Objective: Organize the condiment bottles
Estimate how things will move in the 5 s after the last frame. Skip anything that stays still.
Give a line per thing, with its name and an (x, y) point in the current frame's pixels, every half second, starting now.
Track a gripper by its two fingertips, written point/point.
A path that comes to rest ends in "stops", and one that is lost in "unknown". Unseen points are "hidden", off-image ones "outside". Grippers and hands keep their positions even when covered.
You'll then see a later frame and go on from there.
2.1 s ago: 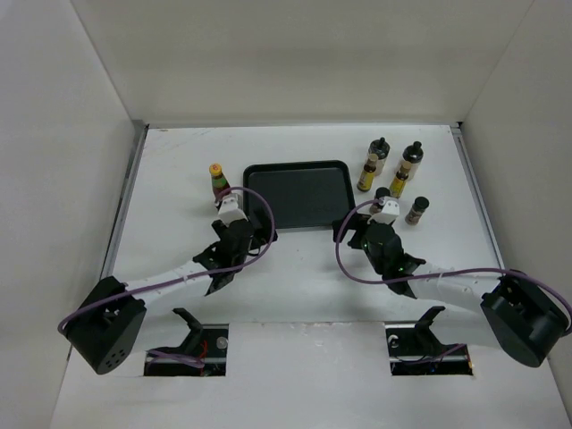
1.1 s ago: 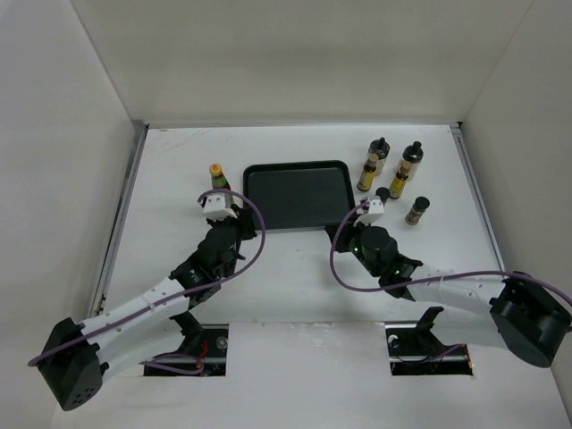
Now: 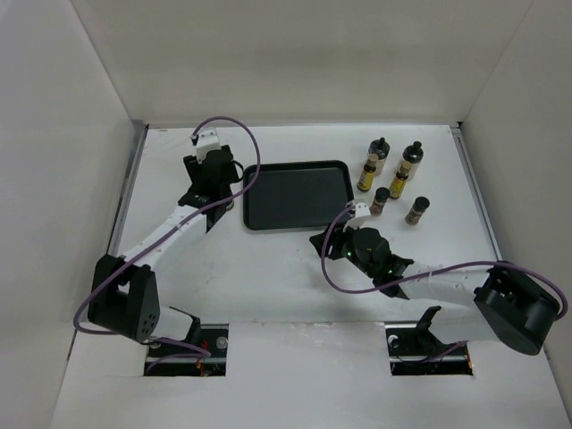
red sauce bottle with yellow cap: (220, 185) (220, 185) hidden hidden (300, 162) stops
robot's left gripper: (202, 172)/(223, 166) (210, 172)/(221, 170) (213, 151)/(225, 148) (281, 148)/(293, 149) (292, 144)/(304, 144) (292, 142)/(305, 142) (282, 132)/(314, 131) (230, 189)/(240, 186) (187, 231)/(198, 220) (197, 237)/(209, 224) (199, 235)/(211, 222)
robot's right gripper: (310, 238)/(321, 235) (309, 238)/(320, 236) (310, 237)/(320, 235) (341, 220)/(343, 220) (347, 219)/(350, 220) (346, 220)/(351, 221) (341, 220)/(354, 221) (351, 201)/(355, 202) (378, 189)/(399, 196) (375, 189)/(388, 192) (320, 175)/(335, 174)

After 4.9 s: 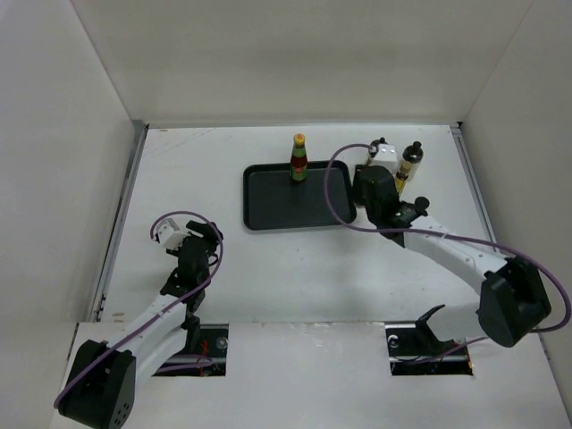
small black-capped spice jar: (416, 210) (416, 210) (416, 210) (416, 210) hidden (416, 210) (416, 210) hidden (333, 168) (327, 166) (334, 167)
robot's left gripper: (198, 236)/(211, 223) (199, 236)/(212, 223) (202, 236)/(215, 222) (203, 234)/(216, 221) (203, 234)/(217, 220) (205, 236)/(219, 222) (207, 237)/(222, 223) stops
robot's right gripper: (356, 183)/(370, 184) (258, 171)/(271, 167) (255, 162)/(267, 159) (249, 167)/(268, 163) (288, 138)/(303, 135) (423, 172)/(444, 184) (416, 188)/(432, 197) (411, 198)/(424, 204) (349, 167)/(363, 169) (324, 155)/(337, 155) (329, 158)/(342, 158)

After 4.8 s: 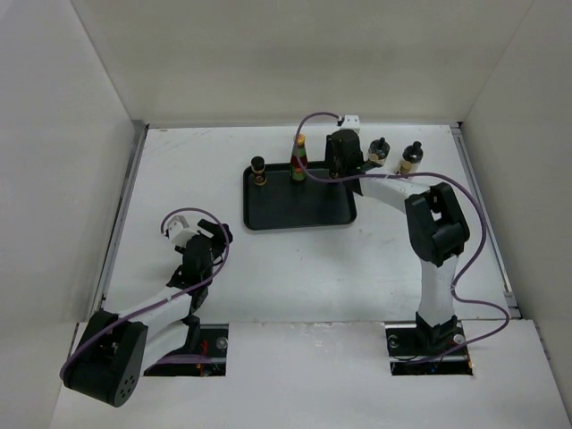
small yellow-label bottle: (367, 173) (367, 173) (367, 173) (347, 176) (317, 183) (277, 196) (259, 204) stops
small yellow-label bottle: (399, 180) (399, 180) hidden hidden (399, 180) (399, 180) (399, 180) (399, 180) (399, 180) (369, 179) (344, 193)
robot's right gripper: (330, 157)/(342, 157) (326, 157)/(347, 157) (356, 132)/(382, 135) (364, 157)/(374, 158) (358, 163)/(369, 164) (260, 191)/(270, 188) (246, 195)/(267, 188) (366, 142)/(391, 148) (398, 164)/(413, 169) (378, 164)/(388, 167) (336, 182)/(346, 182)

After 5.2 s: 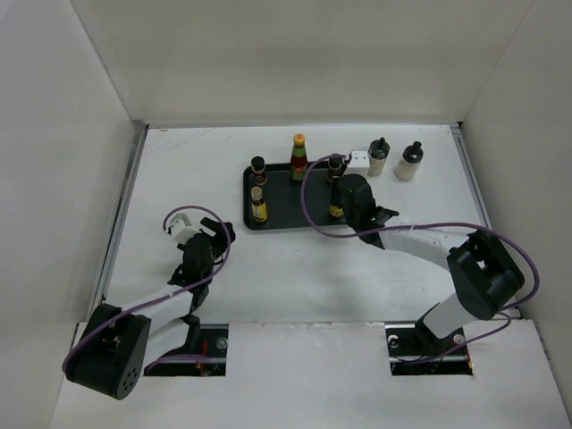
beige shaker with black lid: (376, 156) (376, 156) (376, 156) (376, 156) (368, 156) (301, 157) (284, 200) (280, 206) stops
robot's right gripper: (335, 186)/(345, 186) (336, 174)/(363, 175) (372, 146)/(397, 153) (367, 146)/(390, 151) (370, 143)/(390, 146) (299, 132)/(322, 128) (275, 201)/(294, 194) (269, 207)/(292, 198) (316, 156)/(344, 153) (410, 142)/(437, 153) (401, 145)/(425, 153)

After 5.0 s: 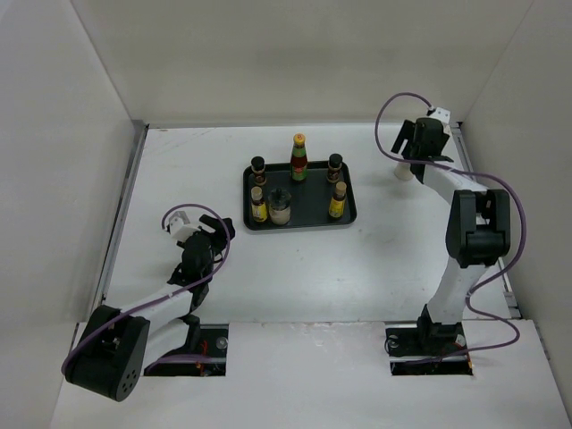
white shaker with black lid: (409, 161) (409, 164) (329, 139) (307, 176) (307, 194) (307, 200) stops
robot's left gripper: (213, 232)/(228, 219) (213, 233)/(229, 219) (213, 232)/(228, 218) (213, 231)/(228, 218) (213, 231)/(228, 218) (213, 231)/(228, 218) (213, 231)/(228, 218) (208, 232)/(228, 214) (200, 238)/(220, 218) (196, 246)/(218, 225) (196, 250)/(219, 228)
robot's right gripper: (401, 145)/(425, 153) (406, 153)/(424, 160) (325, 125)/(347, 124) (296, 167)/(315, 160) (295, 187)/(314, 180) (295, 195)/(313, 187) (294, 185)/(315, 177) (329, 158)/(361, 157) (392, 196)/(415, 213) (392, 197)/(411, 216) (389, 198)/(407, 217)

